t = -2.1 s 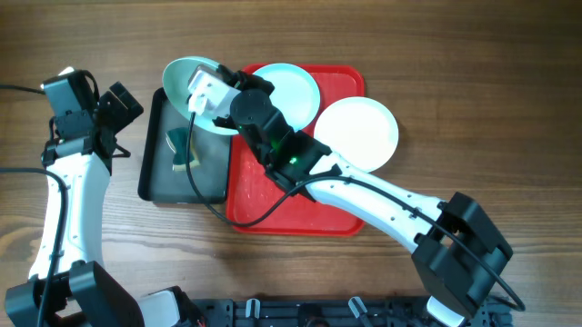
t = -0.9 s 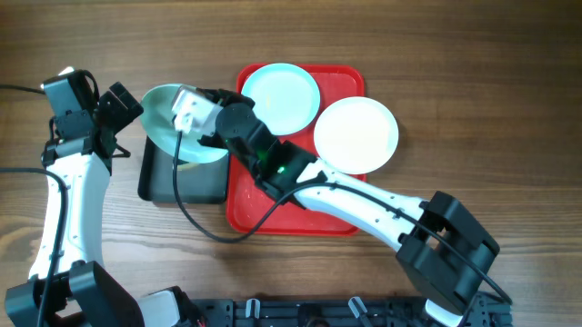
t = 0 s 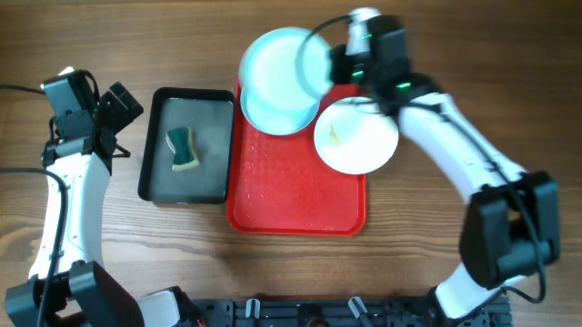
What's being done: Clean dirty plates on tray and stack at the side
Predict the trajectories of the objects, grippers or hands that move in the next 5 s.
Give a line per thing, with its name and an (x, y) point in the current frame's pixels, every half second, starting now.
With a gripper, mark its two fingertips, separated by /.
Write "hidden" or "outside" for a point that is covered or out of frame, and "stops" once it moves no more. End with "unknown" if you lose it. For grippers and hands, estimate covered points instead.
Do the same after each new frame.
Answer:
mint green plate: (286, 70) (449, 75) (425, 105) (409, 121) (407, 114) stops
white plate: (356, 135) (356, 135) (356, 135) (355, 135) (352, 133) (352, 134) (351, 138) (346, 145) (326, 163) (307, 181) (303, 184)
robot's right gripper: (337, 52)/(337, 52) (495, 85)/(495, 85) (479, 127)/(479, 127) (443, 132)/(445, 132) (424, 126)/(440, 128) (389, 116)/(401, 115) (387, 127)/(394, 126) (390, 142)/(390, 142) (356, 170)/(356, 170) (332, 164)/(344, 162) (331, 154)/(339, 149)

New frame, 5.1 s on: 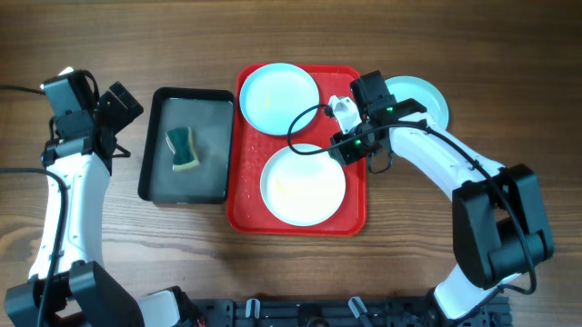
white plate: (303, 184) (301, 186) (299, 184) (294, 173) (297, 168) stops
robot's left gripper: (88, 125)/(125, 97) (88, 125)/(125, 97) (88, 125)/(125, 97) (88, 125)/(125, 97) (88, 125)/(125, 97) (88, 125)/(125, 97) (110, 122)/(144, 95) (163, 132)/(191, 107) (220, 136)/(259, 128) (217, 145)/(251, 140) (157, 154)/(189, 139)
robot's right gripper: (331, 154)/(339, 150) (324, 160)/(331, 156) (329, 162)/(330, 161) (334, 162)/(334, 162) (335, 159)/(349, 159) (322, 152)/(359, 146) (320, 150)/(359, 143) stops

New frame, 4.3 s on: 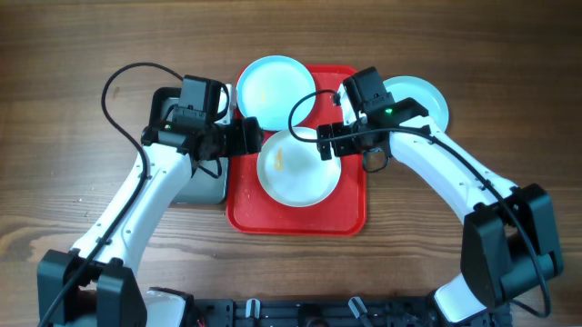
green and yellow sponge: hidden hidden (184, 150) (184, 151) (184, 150) (178, 134) (174, 118) (179, 117) (185, 123) (189, 123) (192, 123)
robot's left gripper: (227, 141)/(262, 136) (174, 151)/(209, 140) (163, 152)/(192, 143) (173, 154)/(193, 148) (180, 151)/(189, 149) (177, 135)/(177, 135) (184, 121)/(184, 121) (180, 122)/(180, 122) (191, 127)/(191, 127) (190, 127)/(190, 127) (194, 127)/(195, 127)
robot's right gripper: (319, 147)/(358, 140) (319, 147)/(358, 140) (319, 147)/(358, 140) (319, 147)/(358, 140) (319, 147)/(358, 140) (319, 147)/(358, 140) (319, 146)/(358, 139) (318, 145)/(357, 138) (318, 144)/(357, 137) (324, 147)/(354, 142) (335, 154)/(346, 152)

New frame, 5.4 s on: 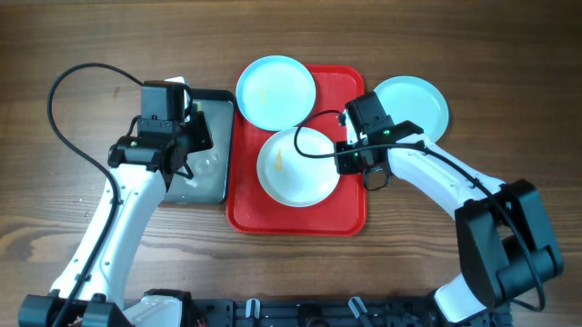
white plate: (298, 167) (298, 167) (298, 167) (298, 167) (298, 167) (298, 167) (298, 167) (295, 167) (289, 168) stops
green and yellow sponge: (195, 124) (195, 124) (195, 126) (206, 152) (211, 163) (213, 169) (210, 159) (204, 118) (236, 136) (256, 148) (257, 150)
robot's left gripper: (194, 127)/(195, 127) (194, 127)/(195, 127) (195, 131)/(195, 131) (205, 157)/(205, 157) (211, 170)/(211, 170) (220, 170)/(220, 170) (209, 166)/(209, 166) (207, 122)/(207, 122) (247, 137)/(247, 137) (258, 148)/(258, 148) (257, 154)/(257, 154)
robot's right gripper: (340, 162)/(345, 162) (338, 163)/(344, 163) (336, 166)/(340, 166) (336, 165)/(339, 165) (336, 165)/(339, 165) (335, 165)/(339, 165) (333, 164)/(341, 165) (333, 166)/(335, 166) (321, 169)/(331, 170) (323, 165)/(329, 165) (326, 166)/(326, 166)

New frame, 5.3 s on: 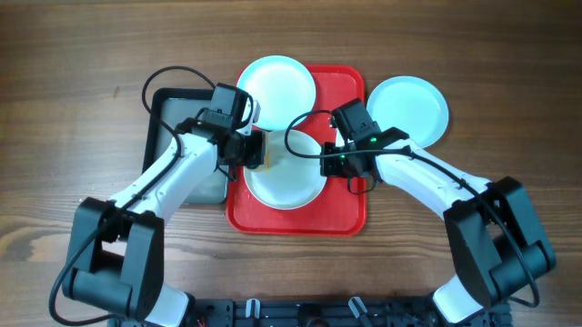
green and yellow sponge: (257, 151) (258, 155) (258, 156) (260, 158) (269, 162) (263, 152) (260, 154) (248, 150) (230, 141) (211, 132) (199, 130)
robot's left gripper: (258, 152)/(258, 152) (260, 157)/(260, 157) (260, 159)/(260, 159) (264, 161)/(264, 161) (278, 171)/(278, 171) (265, 149)/(265, 149) (260, 154)/(260, 154) (270, 154)/(270, 154) (300, 169)/(300, 169) (242, 132)/(242, 132) (198, 135)/(198, 135)

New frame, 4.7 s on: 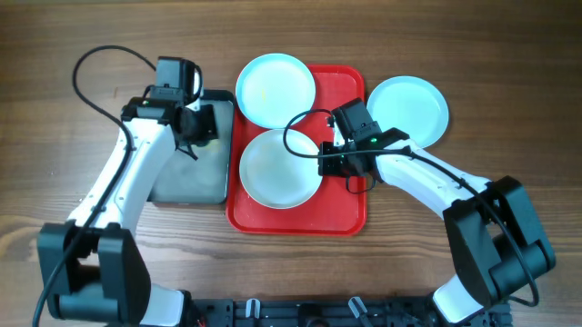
white plate: (281, 169) (281, 169) (281, 169) (281, 169) (282, 169) (283, 169) (284, 164) (286, 155) (286, 138) (259, 115) (220, 117)
robot's left gripper: (206, 129)/(206, 129) (193, 132)/(193, 132) (187, 130)/(199, 127) (164, 121)/(206, 112) (92, 115)/(134, 91) stops
robot's right gripper: (321, 165)/(322, 165) (321, 165)/(322, 165) (321, 165)/(322, 165) (320, 165)/(322, 165) (316, 165)/(326, 166) (316, 168)/(327, 169) (323, 168)/(323, 168) (325, 157)/(325, 157) (329, 123)/(329, 123) (288, 106)/(288, 106) (252, 112)/(252, 112)

